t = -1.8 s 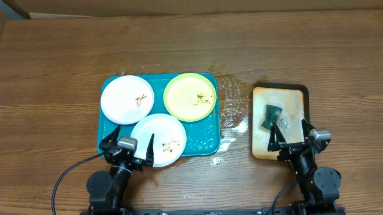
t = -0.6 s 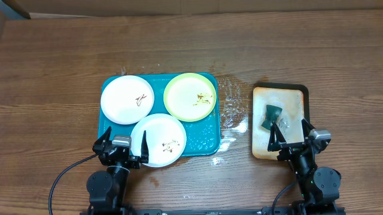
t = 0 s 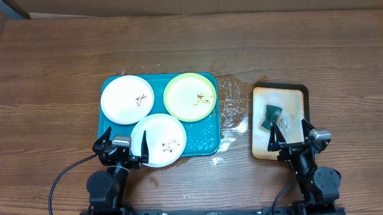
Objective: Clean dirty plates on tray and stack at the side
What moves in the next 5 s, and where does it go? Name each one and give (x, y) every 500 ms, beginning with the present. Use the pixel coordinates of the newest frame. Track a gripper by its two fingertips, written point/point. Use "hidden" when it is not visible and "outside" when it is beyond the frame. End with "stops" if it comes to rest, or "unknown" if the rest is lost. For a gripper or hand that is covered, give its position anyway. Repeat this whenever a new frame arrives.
robot's right gripper: (273, 122)/(302, 120) (273, 122)/(302, 120) (273, 122)/(302, 120) (273, 122)/(302, 120) (273, 122)/(302, 120) (273, 122)/(302, 120) (273, 122)/(302, 120) (273, 122)/(302, 120) (274, 122)/(304, 120) (276, 126)/(307, 124) (278, 124)/(311, 122)

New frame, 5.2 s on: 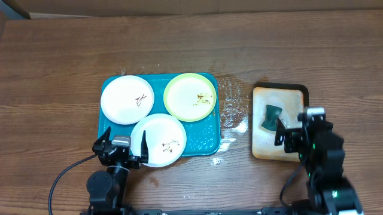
robot's right gripper: (278, 119)/(311, 117) (267, 112)/(298, 109) (259, 118)/(288, 119) (262, 116)/(291, 121) (264, 120)/(292, 128) (261, 111)/(288, 120) (268, 109)/(294, 122) (265, 121)/(281, 129) (259, 113)/(284, 125) (265, 110)/(277, 116) (272, 117)/(272, 117)

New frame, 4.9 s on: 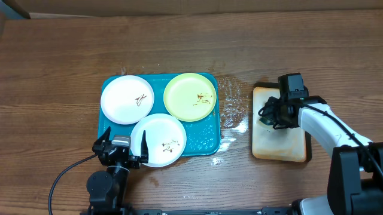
green and yellow sponge: (269, 118) (275, 108) (277, 105) (278, 109) (278, 110) (278, 111) (279, 113) (279, 114) (278, 115) (278, 115) (257, 102)
robot's left gripper: (111, 128)/(143, 131) (111, 128)/(143, 131) (108, 128)/(140, 129) (116, 117)/(144, 110) (144, 118)/(165, 110) (139, 86)/(151, 83) (159, 100)/(172, 99) (156, 101)/(170, 99) (162, 97)/(171, 95) (167, 100)/(171, 99) (170, 99)/(170, 99)
robot's right gripper: (271, 115)/(271, 115) (280, 99)/(280, 99) (282, 99)/(282, 99) (282, 102)/(282, 102) (282, 103)/(282, 103) (282, 104)/(282, 104) (283, 107)/(283, 107) (283, 108)/(283, 108) (282, 108)/(282, 108) (281, 108)/(281, 108) (269, 95)/(269, 95)

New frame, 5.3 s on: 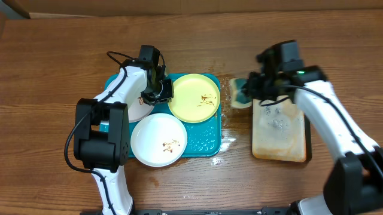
green and yellow sponge: (241, 93) (203, 103) (191, 102) (187, 106) (205, 100) (202, 99) (191, 100) (192, 100) (211, 98) (224, 73) (248, 79)
robot's left gripper: (170, 100)/(170, 100) (176, 103)/(176, 103) (168, 103)/(168, 103) (165, 103)/(165, 103) (167, 104)/(167, 104) (167, 104)/(167, 104) (166, 105)/(167, 105) (167, 105)/(167, 105) (168, 105)/(168, 105) (168, 101)/(168, 101) (179, 94)/(179, 94)
robot's right gripper: (242, 91)/(242, 91) (198, 99)/(198, 99) (196, 103)/(196, 103) (186, 105)/(186, 105) (211, 102)/(211, 102) (193, 92)/(193, 92) (184, 102)/(184, 102) (209, 91)/(209, 91) (215, 95)/(215, 95) (229, 66)/(229, 66) (265, 75)/(265, 75)

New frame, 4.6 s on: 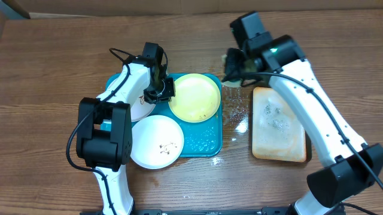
yellow plate: (194, 98) (196, 94) (192, 84) (174, 75) (157, 78) (149, 72) (147, 65) (160, 63) (166, 63) (180, 70) (171, 73)
green and yellow sponge: (231, 72) (253, 81) (269, 95) (274, 110) (274, 116) (274, 115) (274, 115) (274, 115) (273, 116) stops
robot's left gripper: (170, 99)/(170, 99) (179, 94)/(179, 94) (166, 80)/(166, 80) (142, 82)/(142, 82) (124, 85)/(124, 85) (128, 78)/(128, 78) (138, 66)/(138, 66) (152, 61)/(152, 61) (152, 61)/(152, 61) (160, 72)/(160, 72) (135, 70)/(135, 70)
robot's right gripper: (237, 69)/(237, 69) (269, 76)/(269, 76) (272, 89)/(272, 89) (280, 110)/(280, 110) (279, 109)/(279, 109) (279, 109)/(279, 109) (279, 109)/(279, 109) (279, 110)/(279, 110) (278, 110)/(278, 110) (277, 110)/(277, 110) (276, 112)/(276, 112)

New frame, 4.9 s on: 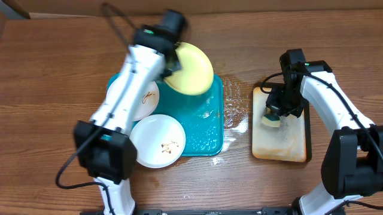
yellow plate: (187, 69) (127, 85) (67, 101) (59, 108) stops
pinkish white plate: (133, 97) (133, 97) (133, 97) (133, 97) (133, 97) (133, 97) (135, 95) (143, 92) (150, 88) (158, 82) (163, 82)
green and yellow sponge: (272, 118) (271, 119) (271, 121) (271, 122) (272, 122) (272, 122) (272, 122) (272, 122) (272, 122) (271, 123) (269, 125)
robot's left gripper: (157, 72)/(158, 72) (65, 81)/(65, 80) (42, 132)/(42, 131) (47, 134)/(49, 127) (70, 121)/(76, 106) (107, 104)/(115, 93) (111, 118)/(120, 106) (116, 117)/(117, 117) (122, 108)/(123, 108) (137, 88)/(137, 88) (139, 91)/(139, 91)
robot's right gripper: (276, 112)/(276, 112) (275, 113)/(275, 113) (275, 116)/(275, 116) (275, 117)/(275, 118) (275, 117)/(275, 117) (275, 117)/(275, 117) (275, 117)/(275, 117) (275, 118)/(275, 118) (275, 117)/(275, 117) (275, 115)/(275, 115) (270, 124)/(270, 124)

